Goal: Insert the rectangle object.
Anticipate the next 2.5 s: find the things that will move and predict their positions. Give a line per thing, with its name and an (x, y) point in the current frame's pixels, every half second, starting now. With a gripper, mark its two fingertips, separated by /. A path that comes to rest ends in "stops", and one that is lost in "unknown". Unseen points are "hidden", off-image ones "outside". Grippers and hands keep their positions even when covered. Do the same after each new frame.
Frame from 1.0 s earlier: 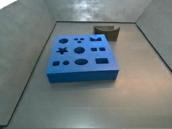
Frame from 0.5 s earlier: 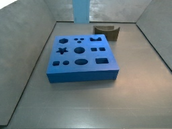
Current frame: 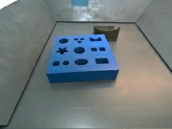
light blue rectangular block: (80, 2) (84, 3) (100, 11) (108, 25) (106, 38) (105, 48)
robot gripper: outside outside outside (99, 26)/(118, 25) (98, 38)/(115, 38) (98, 48)/(113, 48)

